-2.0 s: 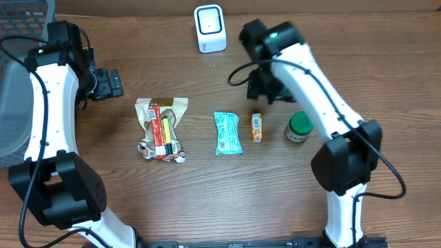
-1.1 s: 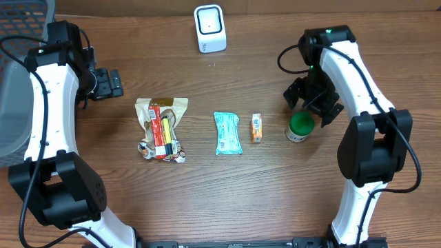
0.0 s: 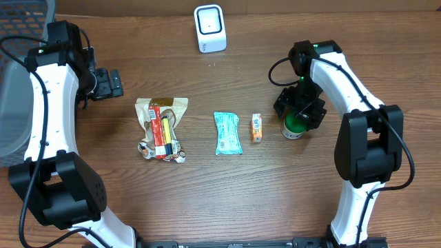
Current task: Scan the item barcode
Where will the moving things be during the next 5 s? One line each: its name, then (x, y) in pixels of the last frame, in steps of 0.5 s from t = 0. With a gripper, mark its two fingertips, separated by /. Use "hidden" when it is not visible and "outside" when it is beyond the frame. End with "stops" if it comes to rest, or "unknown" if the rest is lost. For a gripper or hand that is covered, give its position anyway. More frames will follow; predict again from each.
jar with green lid: (294, 125) (288, 122) (288, 122) (288, 122) (288, 122) (288, 122) (284, 122) (285, 124) stops
robot's right gripper: (281, 118)/(307, 130) (273, 122)/(300, 127) (272, 124)/(304, 130) (282, 104)/(317, 113) (279, 111)/(310, 125) (278, 111)/(305, 124) (273, 121)/(295, 128) (277, 129)/(299, 130) (277, 126)/(298, 128) (276, 126)/(298, 127) (272, 126)/(300, 127)

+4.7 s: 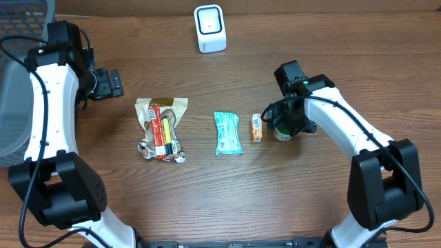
jar with green lid: (285, 126) (284, 126) (283, 125) (283, 125) (283, 125) (283, 125) (283, 125) (283, 126) (284, 135) (270, 141) (258, 146)
robot's right gripper: (273, 126)/(300, 128) (273, 125)/(299, 127) (269, 123)/(301, 127) (269, 122)/(301, 127) (270, 125)/(301, 133) (271, 127)/(297, 135) (270, 126)/(294, 133) (272, 127)/(292, 133) (274, 133)/(294, 141) (253, 142)/(270, 156) (247, 141)/(263, 155)

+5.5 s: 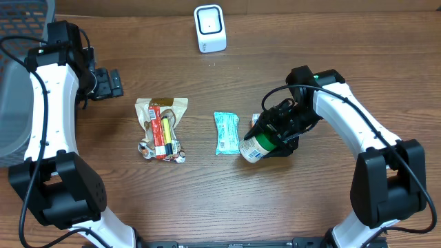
jar with green lid: (258, 146) (258, 146) (258, 145) (254, 136) (245, 106) (222, 45) (198, 2) (196, 3) (201, 7) (207, 14) (207, 19)
robot's right gripper: (247, 141)/(263, 156) (247, 141)/(263, 156) (247, 140)/(262, 155) (245, 134)/(260, 148) (234, 102)/(247, 113) (220, 18)/(233, 28) outside (184, 1)/outside (200, 9)/(220, 4) (202, 24)/(221, 20) (204, 6)/(224, 1)

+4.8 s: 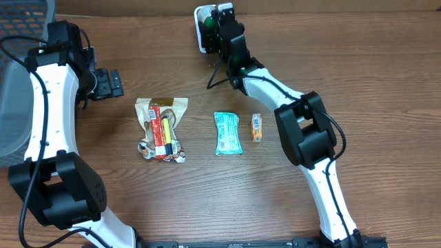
jar with green lid: (207, 19) hidden hidden (343, 103) (336, 118) stops
robot's right gripper: (203, 23)/(221, 18) outside (285, 62)/(308, 66) (334, 98)/(354, 109) (328, 114)/(346, 125) (324, 108)/(353, 126) (297, 94)/(320, 102) (246, 127)/(266, 125) (240, 123)/(258, 122) (245, 121)/(260, 121) (252, 122)/(264, 124)

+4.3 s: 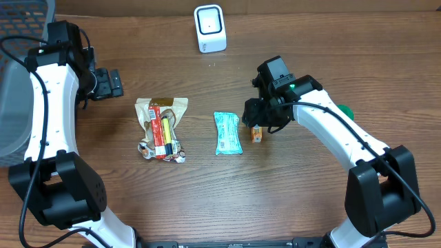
small orange packet: (256, 128) (259, 128) (261, 128) (263, 128) (265, 129) (265, 129) (265, 129) (265, 129) (265, 129) hidden hidden
robot's right gripper: (244, 121)/(260, 121) (249, 121)/(262, 122) (254, 129)/(267, 131) (270, 129)/(284, 130) (266, 121)/(279, 123) (259, 121)/(266, 122) (253, 123)/(261, 123) (254, 121)/(263, 122) (255, 124)/(264, 125) (257, 131)/(266, 130) (266, 134)/(277, 132)

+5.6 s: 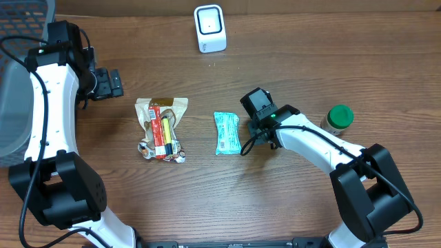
small orange packet: hidden hidden hidden hidden hidden hidden hidden hidden (239, 97) (226, 55) (211, 11)
robot's right gripper: (262, 132)/(270, 129) (263, 133)/(270, 130) (264, 135)/(271, 133) (265, 135)/(270, 133) (264, 134)/(269, 132) (265, 134)/(265, 134) (260, 132)/(260, 132) (248, 122)/(248, 122) (237, 100)/(237, 100) (226, 58)/(226, 58) outside

